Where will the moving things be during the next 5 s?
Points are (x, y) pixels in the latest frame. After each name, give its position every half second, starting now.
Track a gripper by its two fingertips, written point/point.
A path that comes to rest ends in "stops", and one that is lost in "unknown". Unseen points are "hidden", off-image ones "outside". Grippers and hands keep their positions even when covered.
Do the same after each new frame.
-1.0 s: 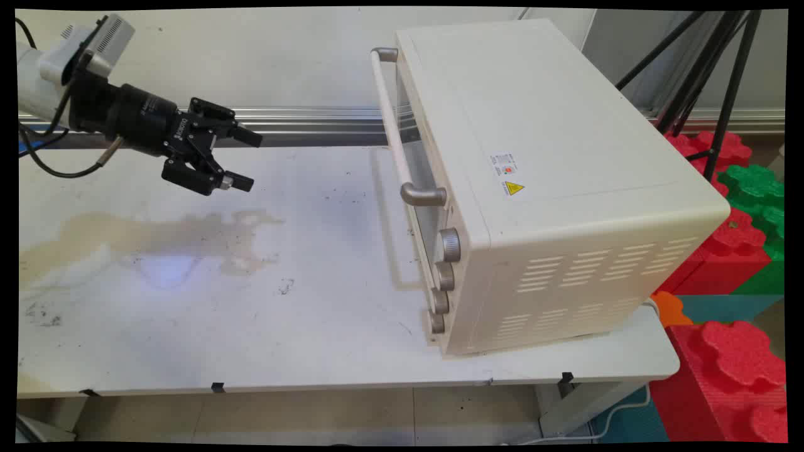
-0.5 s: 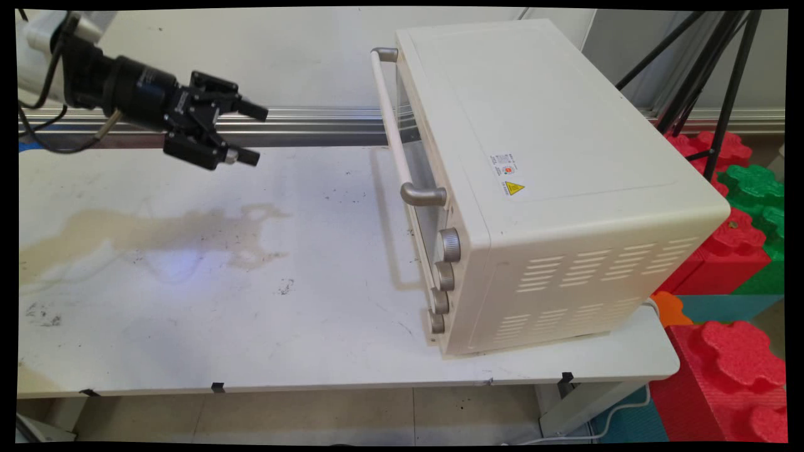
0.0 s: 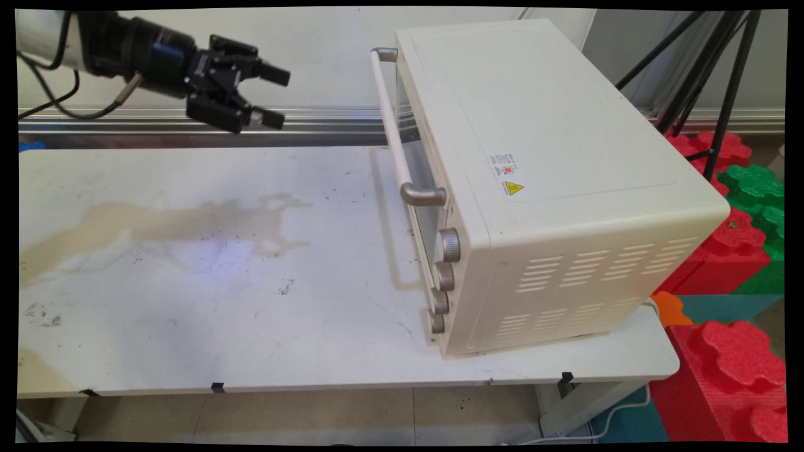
glass oven door with handle: (413, 171) (413, 171) (413, 171) (413, 171) (413, 171) (411, 171) (401, 173) (383, 180) (364, 190) (353, 201) (345, 210)
black robot gripper: (288, 79)/(283, 122) (329, 62)/(328, 103) (362, 65)/(363, 104) (379, 84)/(379, 111) (397, 103)/(394, 118) (406, 118)/(403, 125) (394, 129)/(390, 135) (361, 149)/(356, 156) (327, 175)/(322, 181) (304, 201)/(298, 206) (286, 220)/(281, 225)

